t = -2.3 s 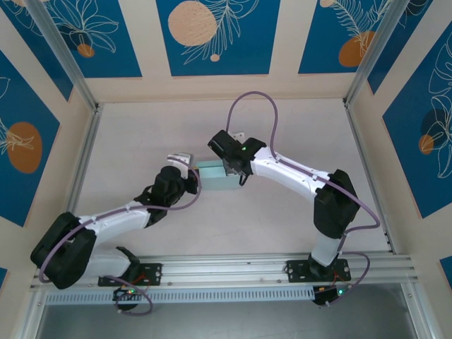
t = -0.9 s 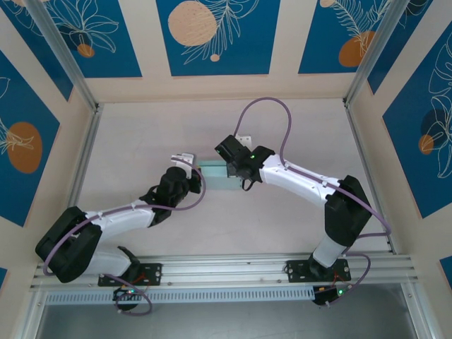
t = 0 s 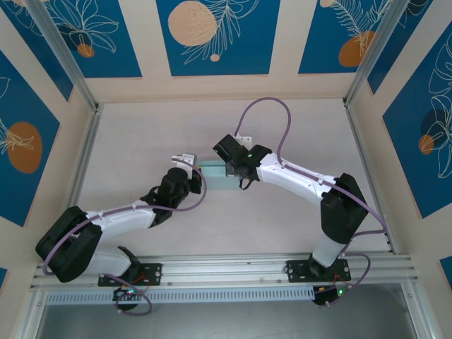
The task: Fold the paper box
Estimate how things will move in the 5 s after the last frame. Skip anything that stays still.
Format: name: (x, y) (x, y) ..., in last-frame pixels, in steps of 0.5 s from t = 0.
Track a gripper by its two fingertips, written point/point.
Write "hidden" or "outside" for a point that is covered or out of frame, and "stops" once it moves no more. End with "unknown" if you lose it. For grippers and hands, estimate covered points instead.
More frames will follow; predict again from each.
light blue paper box: (220, 175) (220, 176) (218, 177) (215, 178) (212, 179) (208, 180) (205, 180) (203, 179) (204, 177) stops
robot's left gripper: (199, 168)/(199, 168) (199, 168)/(199, 168) (199, 170)/(199, 170) (197, 171)/(207, 174) (192, 169)/(205, 170) (178, 171)/(195, 168) (180, 173)/(197, 169) (179, 180)/(193, 176) (180, 180)/(193, 176) (178, 176)/(192, 172) (174, 152)/(198, 148)
robot's right gripper: (240, 164)/(240, 164) (240, 165)/(240, 165) (240, 166)/(240, 166) (239, 170)/(240, 170) (235, 173)/(236, 173) (233, 172)/(234, 172) (230, 172)/(230, 172) (224, 178)/(233, 176) (217, 180)/(230, 176) (216, 164)/(230, 163) (217, 164)/(231, 164)

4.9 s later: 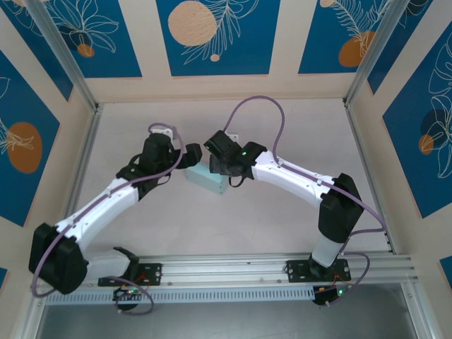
light blue paper box: (207, 177) (206, 177) (205, 177) (203, 176) (202, 176) (201, 176) (201, 176) (201, 176) (199, 177) (194, 182) (195, 182)
robot's left gripper: (173, 153)/(196, 149) (175, 159)/(197, 156) (179, 165)/(196, 163) (179, 167)/(191, 164) (165, 168)/(178, 163) (169, 172)/(180, 167) (167, 165)/(179, 159) (171, 168)/(181, 164) (172, 171)/(179, 168) (168, 195)/(175, 191) (162, 188)/(175, 182)
robot's right gripper: (217, 164)/(231, 164) (218, 169)/(232, 169) (215, 173)/(228, 173) (216, 174)/(223, 174) (214, 173)/(221, 174) (215, 174)/(221, 174) (214, 174)/(221, 174) (214, 174)/(220, 174) (214, 176)/(220, 176) (214, 200)/(219, 198) (215, 197)/(225, 196)

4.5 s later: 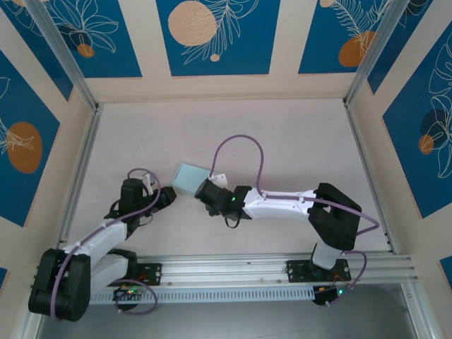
light blue paper box: (194, 182) (195, 182) (196, 182) (205, 176) (213, 170) (217, 167) stops
robot's left gripper: (168, 195)/(175, 191) (162, 188)/(175, 182) (170, 185)/(183, 179) (194, 185)/(206, 181) (191, 172)/(208, 165) (141, 170)/(165, 164) (125, 169)/(152, 169) (127, 168)/(152, 168) (138, 159)/(162, 161) stops
robot's right gripper: (214, 200)/(220, 199) (215, 197)/(225, 196) (207, 187)/(220, 189) (224, 170)/(233, 173) (229, 161)/(242, 165) (270, 160)/(294, 167) (282, 163)/(307, 165) (282, 161)/(307, 159) (286, 161)/(311, 159) (284, 162)/(306, 161) (285, 158)/(307, 157)

